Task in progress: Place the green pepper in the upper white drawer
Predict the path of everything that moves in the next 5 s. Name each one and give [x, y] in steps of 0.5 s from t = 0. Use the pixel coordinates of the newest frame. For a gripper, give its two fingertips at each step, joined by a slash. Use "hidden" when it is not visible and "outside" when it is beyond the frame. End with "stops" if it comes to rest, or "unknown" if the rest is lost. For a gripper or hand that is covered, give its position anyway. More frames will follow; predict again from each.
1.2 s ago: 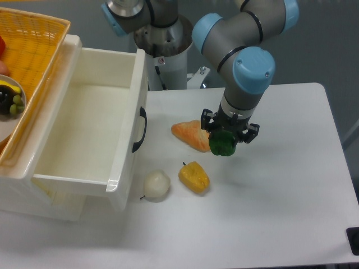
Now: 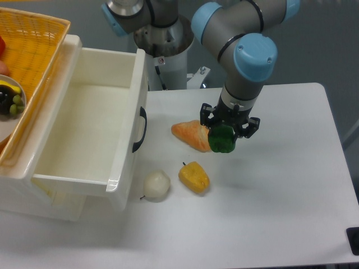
green pepper: [222, 138] [209, 123] [193, 110] [177, 97] [159, 92] [142, 94] [123, 98] [109, 104] [108, 122] [111, 141] [110, 145]
gripper: [230, 141]/[212, 135] [217, 124]/[198, 119] [202, 113]/[181, 109] [186, 96]/[164, 92] [168, 93]/[146, 88] [150, 96]/[127, 91] [133, 101]/[111, 95] [120, 109]/[95, 101] [117, 112]/[88, 102] [120, 112]/[83, 98] [127, 121]/[89, 105]

